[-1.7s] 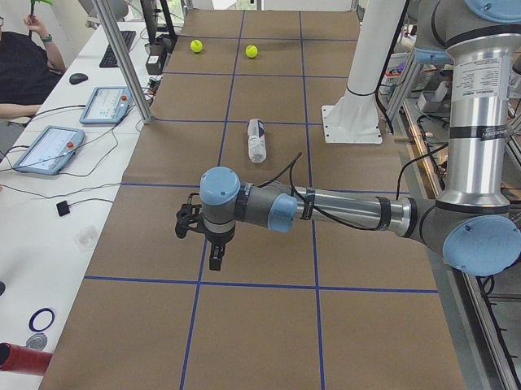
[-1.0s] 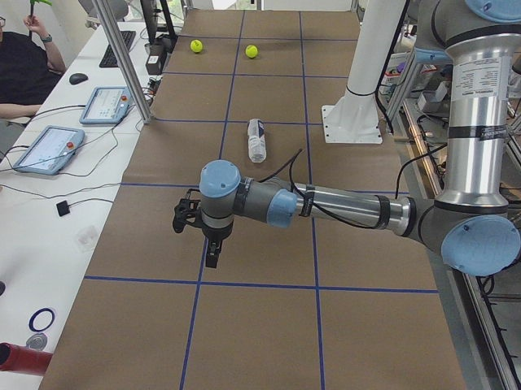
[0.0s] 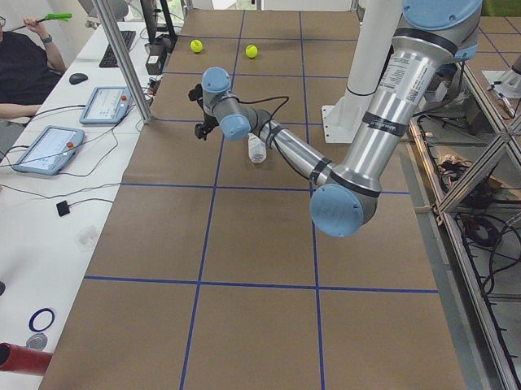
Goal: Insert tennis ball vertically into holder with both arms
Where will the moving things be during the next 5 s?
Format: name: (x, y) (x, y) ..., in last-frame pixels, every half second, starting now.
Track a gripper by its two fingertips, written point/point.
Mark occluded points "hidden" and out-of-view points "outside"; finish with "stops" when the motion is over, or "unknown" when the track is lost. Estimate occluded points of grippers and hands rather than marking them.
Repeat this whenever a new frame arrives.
clear tennis ball can: (256, 141) (256, 141) (256, 141) (256, 141) (256, 141) (256, 141) (256, 141) (256, 141) (254, 126) (252, 109) (243, 98)
robot's left gripper: (205, 140)/(224, 129) (219, 117)/(239, 114) (238, 116)/(257, 116) (244, 117)/(262, 117) (243, 118)/(261, 118) (245, 121)/(263, 122) (248, 125)/(266, 125) (248, 126)/(265, 127) (247, 122)/(262, 124) (243, 97)/(258, 98) (232, 67)/(245, 64)

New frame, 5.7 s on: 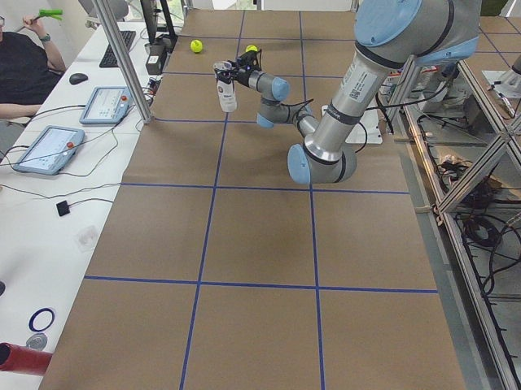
clear tennis ball can: (225, 87) (227, 93) (229, 100) (230, 106) stops
robot's left gripper: (216, 70)/(228, 63) (218, 84)/(229, 75) (222, 89)/(233, 82) (222, 91)/(234, 84) (222, 91)/(234, 84) (221, 85)/(235, 77) (213, 69)/(227, 61) (211, 93)/(225, 82) (218, 108)/(230, 93) (218, 121)/(226, 104) (217, 124)/(224, 107)
robot's right gripper: (255, 6)/(254, 0) (255, 5)/(254, 0) (255, 5)/(254, 0) (255, 6)/(254, 0) (255, 5)/(254, 0) (254, 5)/outside (254, 4)/outside (250, 4)/outside (250, 9)/(249, 4) (251, 25)/(251, 18) (253, 43)/(253, 35)

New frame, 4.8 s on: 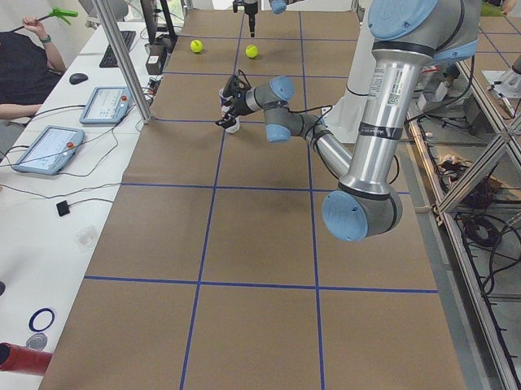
yellow tennis ball: (252, 51) (252, 51) (252, 51) (250, 51) (247, 50) (242, 46) (235, 39) (230, 35) stops
robot's left gripper: (217, 123)/(224, 106) (216, 126)/(223, 110) (216, 128)/(223, 111) (215, 129)/(223, 112) (214, 129)/(221, 113) (230, 129)/(238, 116) (251, 128)/(261, 116) (250, 128)/(259, 117) (245, 125)/(254, 115) (236, 121)/(245, 111) (233, 121)/(242, 111)
robot's right gripper: (253, 38)/(253, 31) (252, 50)/(251, 42) (252, 54)/(251, 46) (253, 57)/(252, 49) (252, 57)/(250, 51) (244, 49)/(243, 45) (235, 40)/(235, 37) (231, 39)/(231, 36) stops

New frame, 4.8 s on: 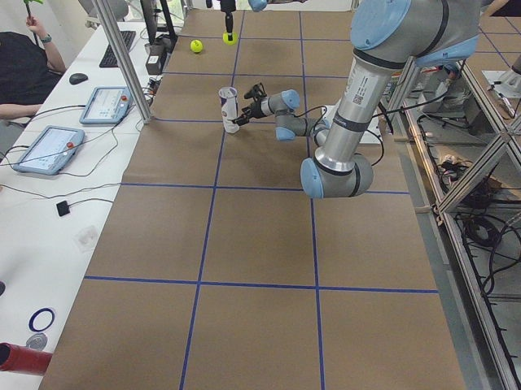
yellow tennis ball: (230, 38) (230, 38) (230, 39) (231, 41) (233, 50) (236, 59) (230, 67) (225, 72) (221, 78) (224, 90) (226, 101)
robot's left gripper: (234, 122)/(242, 111) (230, 123)/(239, 113) (229, 123)/(237, 113) (227, 123)/(235, 113) (226, 122)/(233, 114) stops
robot's right gripper: (231, 42)/(231, 39) (231, 42)/(231, 39) (232, 42)/(232, 39) (231, 44)/(232, 41) (234, 49)/(234, 47) (237, 63)/(237, 60) (231, 71)/(231, 67) (223, 76)/(224, 72) (221, 81)/(222, 77) stops

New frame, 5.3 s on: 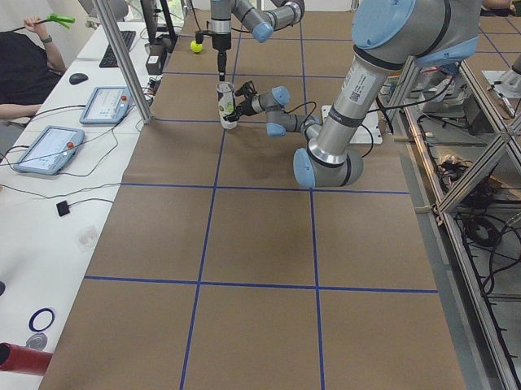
robot's right gripper: (222, 82)/(222, 75) (208, 67)/(209, 61) (200, 43)/(197, 35) (202, 42)/(197, 33) (204, 43)/(198, 33) (201, 44)/(195, 33) (200, 49)/(194, 38) stops

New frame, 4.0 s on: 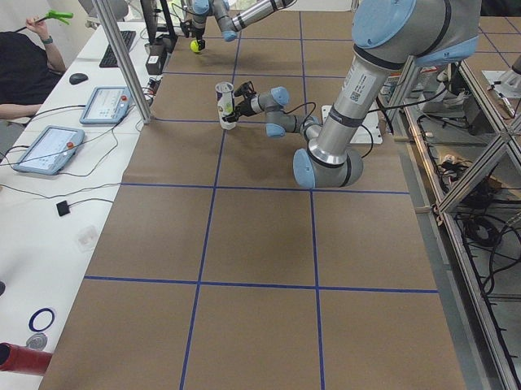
robot's right gripper: (200, 50)/(194, 39) (200, 50)/(194, 38) (198, 49)/(194, 41) (193, 45)/(191, 40) (189, 37)/(189, 37) (184, 35)/(182, 28) (179, 32)/(180, 19) (181, 33)/(185, 23) (185, 39)/(189, 29) (191, 46)/(195, 36) (193, 47)/(198, 37)

